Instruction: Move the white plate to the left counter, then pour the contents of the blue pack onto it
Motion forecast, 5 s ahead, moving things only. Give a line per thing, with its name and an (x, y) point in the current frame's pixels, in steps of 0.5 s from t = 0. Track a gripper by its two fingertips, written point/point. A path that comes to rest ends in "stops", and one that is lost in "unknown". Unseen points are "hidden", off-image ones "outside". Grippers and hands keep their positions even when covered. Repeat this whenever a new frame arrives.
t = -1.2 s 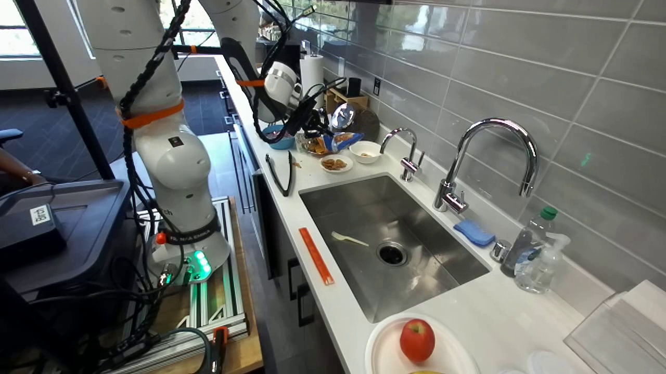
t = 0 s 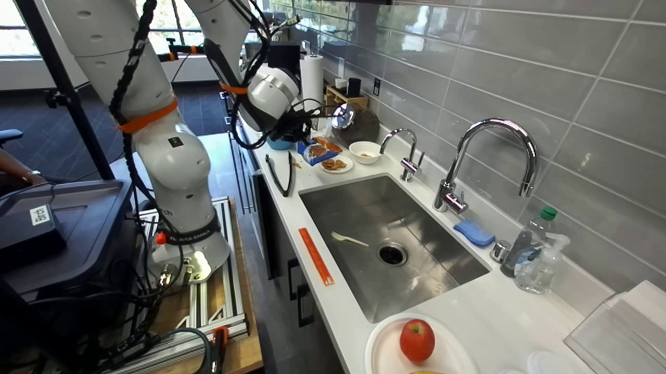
blue snack pack: (317, 151) (312, 155) (314, 158) (314, 163) (314, 167) stops
gripper: (308, 143)/(308, 143) (302, 145)/(302, 145) (306, 145)/(306, 145) (309, 153)/(308, 153) (310, 157)/(306, 158) (317, 151)/(302, 155) (322, 139)/(302, 146) (325, 142)/(305, 147) (327, 137)/(308, 140) (327, 130)/(307, 132) (332, 121)/(314, 125)

